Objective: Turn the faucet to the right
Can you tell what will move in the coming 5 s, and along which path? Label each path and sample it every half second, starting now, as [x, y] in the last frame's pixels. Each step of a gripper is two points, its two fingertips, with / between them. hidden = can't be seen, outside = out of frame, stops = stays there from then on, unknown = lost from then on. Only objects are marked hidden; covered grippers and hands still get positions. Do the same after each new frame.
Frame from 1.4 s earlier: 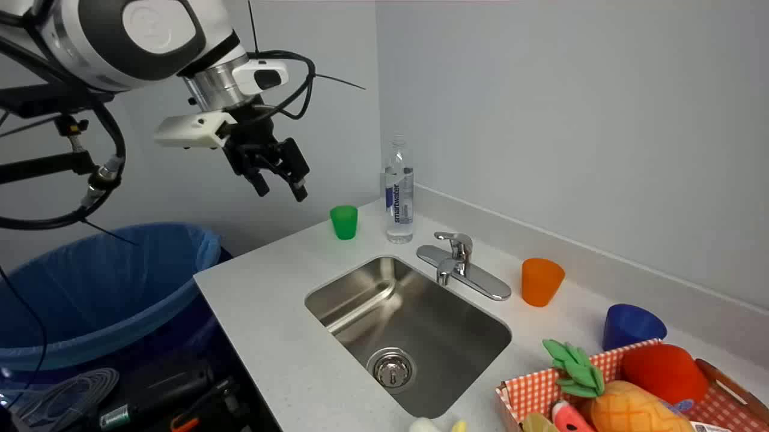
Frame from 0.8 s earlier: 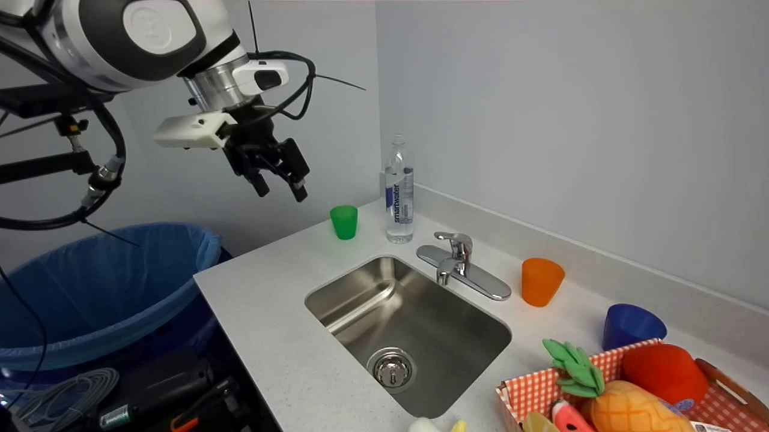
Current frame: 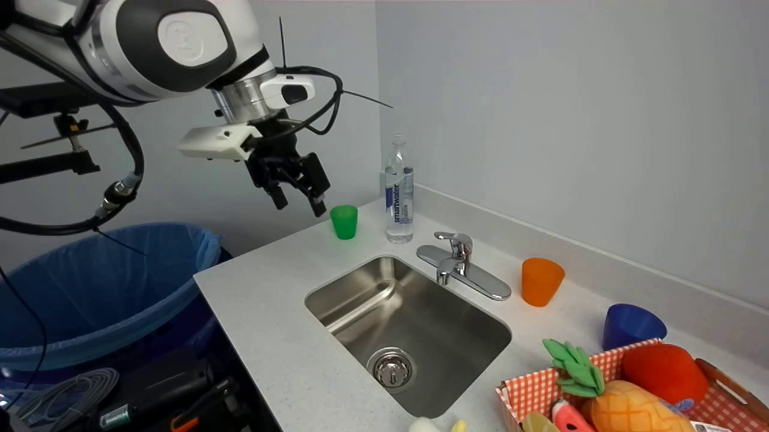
chrome faucet spout: [448, 269] [448, 269] [448, 269] [448, 269] [448, 269] [448, 269] [448, 269] [449, 269] [456, 271] [468, 271] [479, 271]
gripper: [321, 213]/[286, 207] [372, 233]/[333, 223] [413, 240]/[373, 228] [420, 239]/[380, 227] [423, 246]/[382, 236] [415, 269]/[376, 259] [439, 262]/[406, 253] [433, 274]/[422, 270] [444, 272]/[444, 271] [460, 282]/[460, 282] [480, 292]/[480, 292]

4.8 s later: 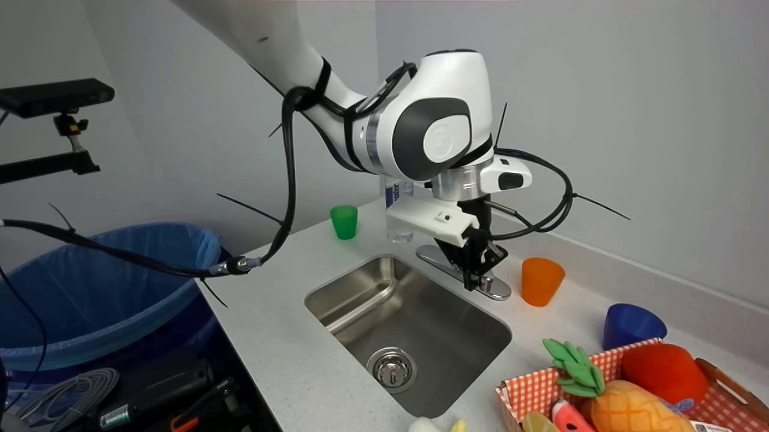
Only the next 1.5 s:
chrome faucet spout: [475, 271] [485, 270] [494, 267] [501, 265]
gripper: [472, 288]/[471, 288] [493, 294]/[492, 294] [505, 289]/[504, 289] [508, 264]/[507, 263]

